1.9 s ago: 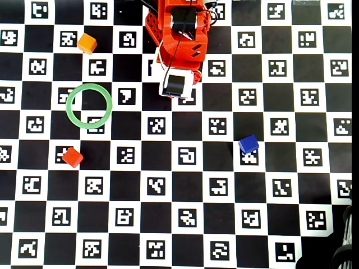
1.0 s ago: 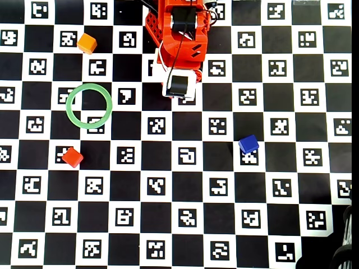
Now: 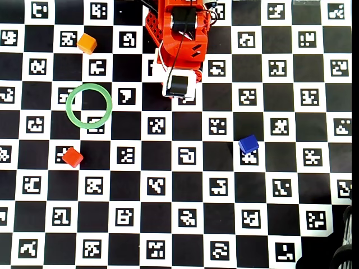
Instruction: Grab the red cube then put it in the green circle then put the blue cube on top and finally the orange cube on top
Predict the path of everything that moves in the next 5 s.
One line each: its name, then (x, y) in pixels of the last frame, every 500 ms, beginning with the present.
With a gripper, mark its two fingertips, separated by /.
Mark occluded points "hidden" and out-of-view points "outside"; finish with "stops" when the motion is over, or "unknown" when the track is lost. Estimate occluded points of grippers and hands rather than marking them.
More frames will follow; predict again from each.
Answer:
red robot gripper: (181, 82)/(182, 78) (181, 82)/(182, 78) (182, 82)/(182, 78) (185, 83)/(182, 80) (171, 104)/(168, 97) (130, 131)/(130, 106) (91, 156)/(94, 113) (82, 166)/(86, 125) (73, 176)/(77, 136) (67, 183)/(72, 144) (67, 185)/(72, 146)

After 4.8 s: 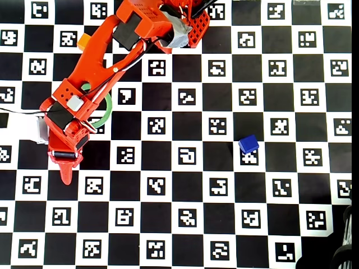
red cube: (72, 157) (72, 157) (72, 157) (72, 157) (72, 157) (72, 157) (72, 157) (72, 157) (72, 157) (70, 153) (70, 144)
red robot gripper: (67, 184)/(72, 145) (67, 186)/(73, 146) (66, 187)/(74, 148) (61, 187)/(76, 149) (56, 187)/(77, 150) (53, 185)/(78, 150) (52, 181)/(78, 150) (59, 173)/(78, 150) (65, 165)/(78, 151) (64, 159)/(76, 146) (64, 151)/(75, 137)

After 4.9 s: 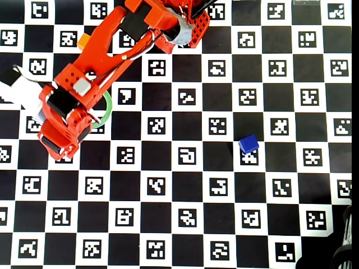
red cube: (68, 149) (75, 128) (81, 108) (86, 93) (86, 98) (87, 102) (89, 102) (90, 102) (87, 103) (87, 104) (87, 106)
red robot gripper: (62, 155)/(75, 141) (70, 136)/(79, 121) (78, 116)/(83, 100) (85, 102)/(86, 84) (85, 107)/(87, 89) (85, 111)/(87, 93) (87, 111)/(89, 94) (89, 111)/(90, 93) (86, 112)/(88, 94) (86, 113)/(88, 96) (86, 115)/(88, 97)

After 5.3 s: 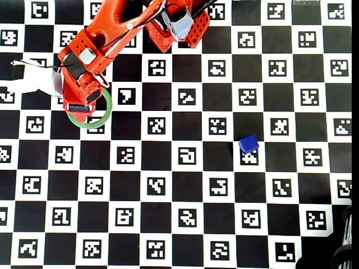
red robot gripper: (85, 115)/(87, 98) (85, 115)/(87, 98) (86, 115)/(88, 97) (87, 114)/(89, 96) (88, 116)/(90, 96) (87, 125)/(89, 95) (87, 134)/(89, 95) (85, 137)/(89, 94) (98, 145)/(103, 99) (140, 162)/(144, 113) (188, 173)/(192, 124)

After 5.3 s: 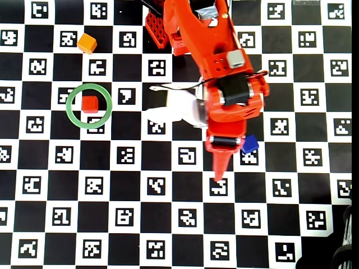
red robot gripper: (218, 180)/(220, 131) (251, 173)/(248, 126) (269, 170)/(263, 126) (262, 170)/(257, 129) (256, 171)/(252, 131) (251, 173)/(249, 134) (250, 175)/(247, 135) (254, 175)/(247, 135) (256, 174)/(246, 135) stops

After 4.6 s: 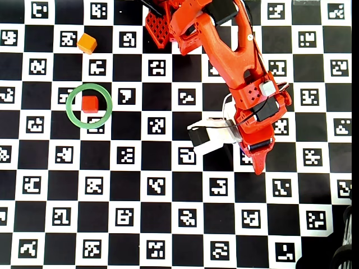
blue cube: (248, 144) (248, 144) (248, 144) (246, 142) hidden hidden hidden (85, 104) (84, 99) stops
red robot gripper: (259, 174)/(245, 136) (259, 174)/(246, 136) (252, 153)/(246, 136) (250, 151)/(243, 134) (211, 152)/(208, 134) (139, 145)/(140, 127) (105, 127)/(107, 109) (84, 113)/(86, 95) (83, 107)/(84, 90) stops

